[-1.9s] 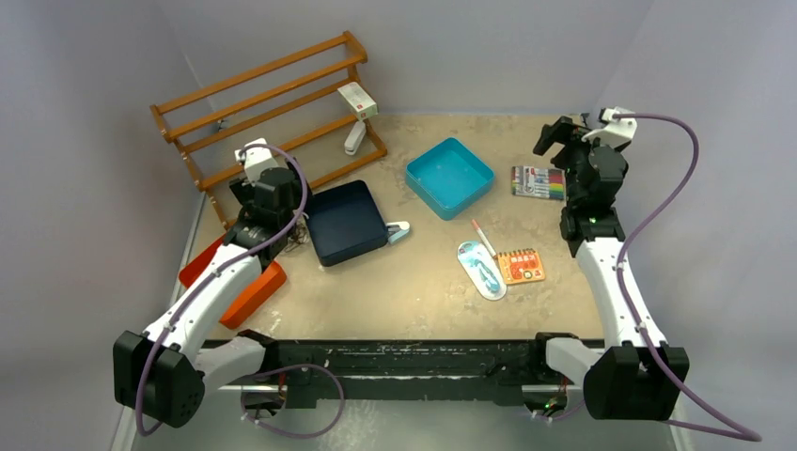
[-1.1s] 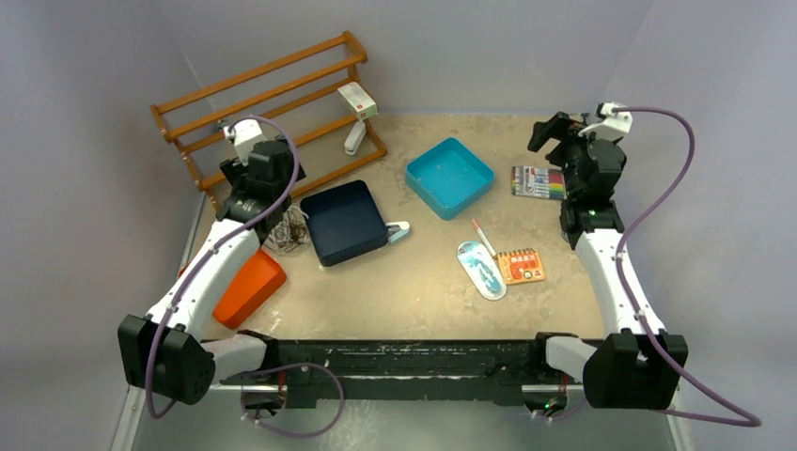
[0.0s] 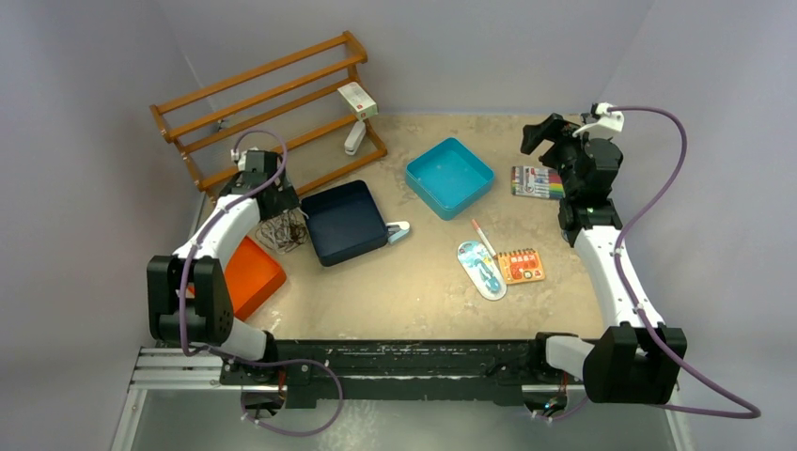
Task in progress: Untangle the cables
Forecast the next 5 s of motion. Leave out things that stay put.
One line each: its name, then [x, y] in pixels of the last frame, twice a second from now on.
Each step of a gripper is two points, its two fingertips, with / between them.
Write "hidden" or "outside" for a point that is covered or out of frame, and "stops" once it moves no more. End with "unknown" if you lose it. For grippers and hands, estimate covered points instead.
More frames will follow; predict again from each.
black cable: [284, 232] [284, 232] [284, 232] [285, 234] [267, 209] [323, 195] [400, 230] [416, 261] [426, 269] stops
white cable: [280, 229] [281, 231] [281, 233] [282, 234] [265, 207] [325, 190] [403, 223] [418, 256] [430, 263] stops
tangled brown cable bundle: [283, 232] [283, 233] [283, 234] [284, 236] [267, 211] [324, 196] [400, 231] [417, 262] [427, 270] stops
robot's left gripper: [256, 220]/[289, 206] [259, 226]/[292, 213] [263, 238]/[296, 225] [277, 237]/[287, 233] [266, 209]/[269, 208] [317, 172]/[322, 172] [409, 214]/[413, 216] [412, 250]/[422, 257] [400, 228]/[420, 240] [381, 229]/[399, 233] [388, 248]/[401, 249]
robot's right gripper: [528, 126]/[561, 137] [524, 128]/[557, 138] [522, 134]/[555, 144] [521, 137]/[553, 147] [522, 135]/[555, 145] [524, 132]/[557, 142] [524, 136]/[557, 145] [520, 142]/[552, 151] [517, 148]/[549, 156] [510, 163]/[542, 170] [479, 184]/[507, 186]

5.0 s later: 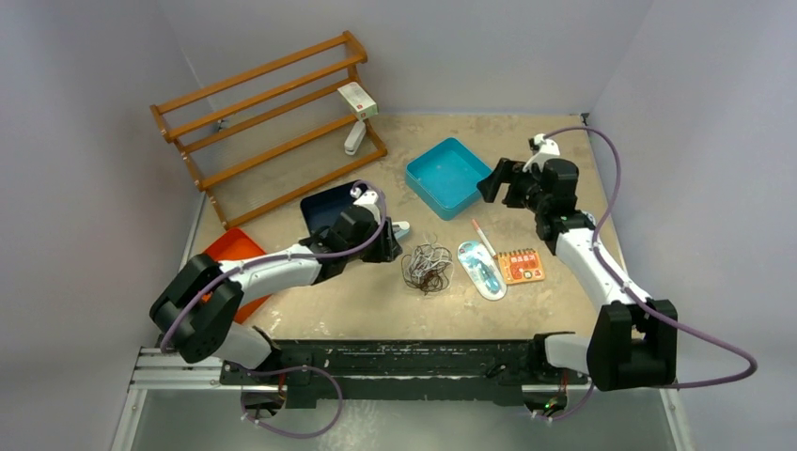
black cable: [426, 269] [426, 269] [426, 269] [427, 262] [428, 255] [429, 248] [436, 242] [441, 211] [440, 180] [401, 147] [390, 145]
white cable: [430, 263] [430, 263] [430, 263] [431, 257] [431, 252] [433, 246] [439, 243] [448, 248] stops
tangled brown cable bundle: [427, 270] [427, 270] [427, 270] [428, 264] [430, 258] [432, 253] [438, 250] [446, 254] [453, 257] stops
robot's left gripper: [388, 249]/[400, 249] [395, 254]/[405, 254] [402, 261]/[404, 262] [411, 237]/[413, 238] [422, 220]/[424, 220] [429, 214]/[430, 215] [440, 206]/[441, 206] [442, 170]/[443, 171] [422, 135]/[424, 136] [368, 100]/[370, 100] [361, 101]/[363, 102]
robot's right gripper: [479, 184]/[508, 186] [474, 184]/[502, 186] [474, 184]/[502, 186] [476, 179]/[506, 177] [449, 210]/[475, 200] [432, 219]/[458, 209] [423, 220]/[448, 210] [423, 226]/[448, 220] [426, 226]/[452, 221] [428, 226]/[455, 220] [435, 217]/[462, 207]

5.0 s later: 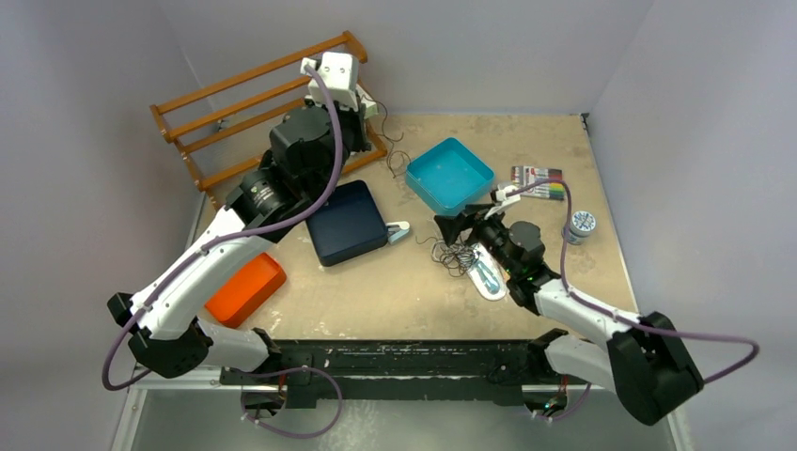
black cable: [391, 147] [363, 167] [376, 172] [411, 145] [432, 151] [446, 171] [451, 181] [447, 178] [442, 172] stops
robot's left gripper: [361, 103]/[364, 104] [348, 121]/[350, 121] [365, 139]/[366, 140] [409, 125]/[411, 125] [440, 119]/[441, 120] [443, 148]/[445, 149] [442, 167]/[444, 168] [435, 155]/[445, 159] [416, 157]/[427, 160] [400, 199]/[411, 202] [408, 211]/[421, 218]
robot's right gripper: [436, 215]/[464, 205] [446, 197]/[478, 187] [459, 185]/[494, 182] [471, 183]/[506, 184] [477, 184]/[512, 186] [478, 185]/[514, 188] [476, 187]/[511, 190] [474, 188]/[510, 191] [472, 190]/[508, 193] [447, 200]/[479, 196] [446, 215]/[476, 213]

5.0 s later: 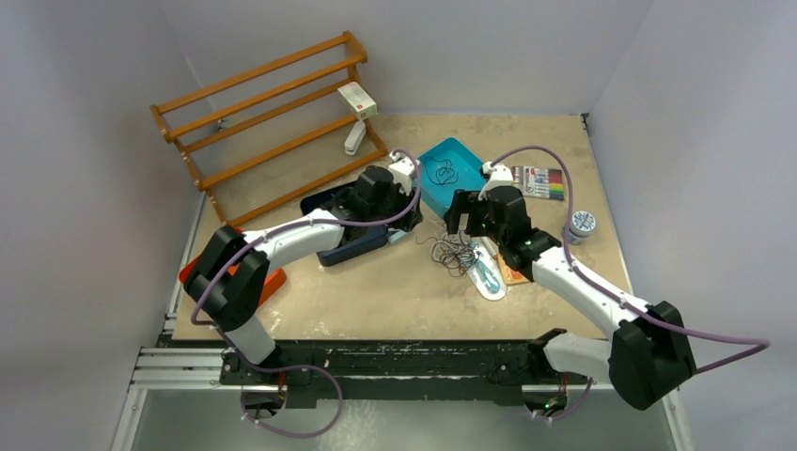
white cable: [455, 243] [455, 243] [455, 243] [454, 242] [452, 240] [453, 235] [457, 230] [457, 226] [456, 215] [449, 192] [434, 167]
robot's left gripper: [409, 211]/[422, 218] [415, 216]/[428, 227] [420, 222]/[432, 232] [432, 216]/[437, 221] [437, 214]/[438, 215] [443, 200]/[444, 201] [445, 199]/[446, 200] [448, 200]/[449, 200] [451, 186]/[452, 187] [441, 153]/[442, 154] [413, 120]/[414, 121]
robot's right gripper: [446, 215]/[476, 213] [444, 218]/[475, 215] [444, 217]/[474, 215] [445, 220]/[475, 220] [448, 221]/[479, 221] [456, 218]/[486, 218] [455, 212]/[486, 211] [447, 214]/[477, 215] [440, 214]/[469, 215] [439, 221]/[466, 224] [441, 225]/[468, 229]

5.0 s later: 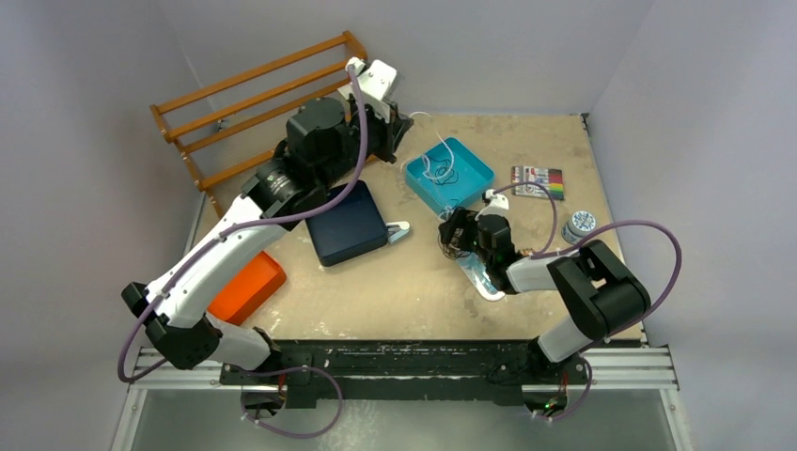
white cable: [433, 166] [411, 155] [394, 151] [388, 151] [388, 155] [389, 156] [387, 155] [375, 148] [374, 147] [375, 149] [388, 156]
tangled brown cable bundle: [455, 242] [458, 240] [459, 237] [445, 237] [438, 238] [439, 238] [440, 238] [445, 241] stops
robot's left gripper: [411, 118]/[413, 119] [378, 104]/[380, 105] [340, 84]/[342, 84] [345, 84]/[347, 85] [359, 90]/[361, 91] [362, 94]/[365, 95] [360, 94]/[362, 95] [327, 89]/[329, 90] [313, 90]/[315, 91] [343, 91]/[346, 92] [353, 93]/[355, 94]
robot's right gripper: [441, 225]/[468, 229] [445, 225]/[471, 230] [450, 226]/[469, 230] [448, 222]/[475, 224] [433, 225]/[459, 206] [409, 216]/[427, 191] [407, 212]/[413, 204] [422, 222]/[422, 222] [441, 213]/[441, 213] [438, 217]/[457, 209] [418, 229]/[434, 214]

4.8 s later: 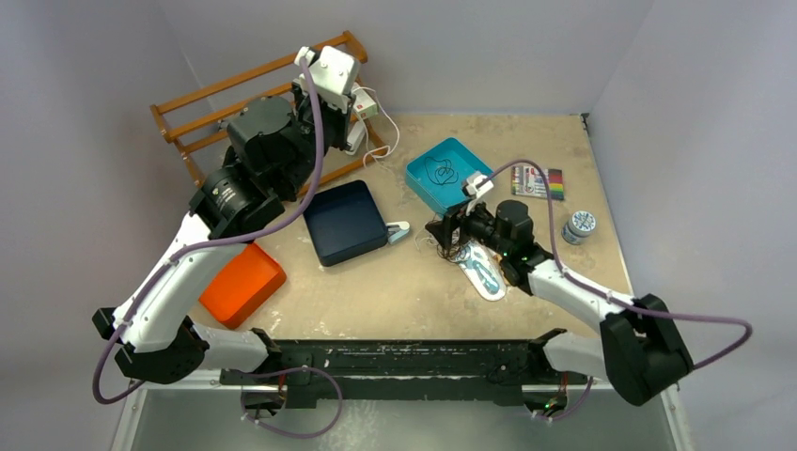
white cable: [386, 153] [392, 161] [398, 169] [414, 153] [415, 149] [399, 157] [384, 165] [371, 178] [359, 194] [347, 210] [346, 215]
robot's left gripper: [352, 93]/[354, 94] [352, 93]/[354, 94] [349, 110]/[351, 110] [357, 122]/[359, 123] [366, 135]/[368, 135] [363, 142]/[364, 142] [344, 166]/[346, 167] [325, 187]/[327, 187] [314, 203]/[316, 203] stops
robot's right gripper: [426, 224]/[446, 209] [420, 226]/[426, 221] [437, 191]/[437, 191] [461, 148]/[461, 148] [487, 108]/[487, 108] [468, 91]/[468, 91] [410, 123]/[410, 123] [374, 146]/[374, 146] [344, 168]/[344, 168] [346, 189]/[346, 189] [351, 192]/[351, 192]

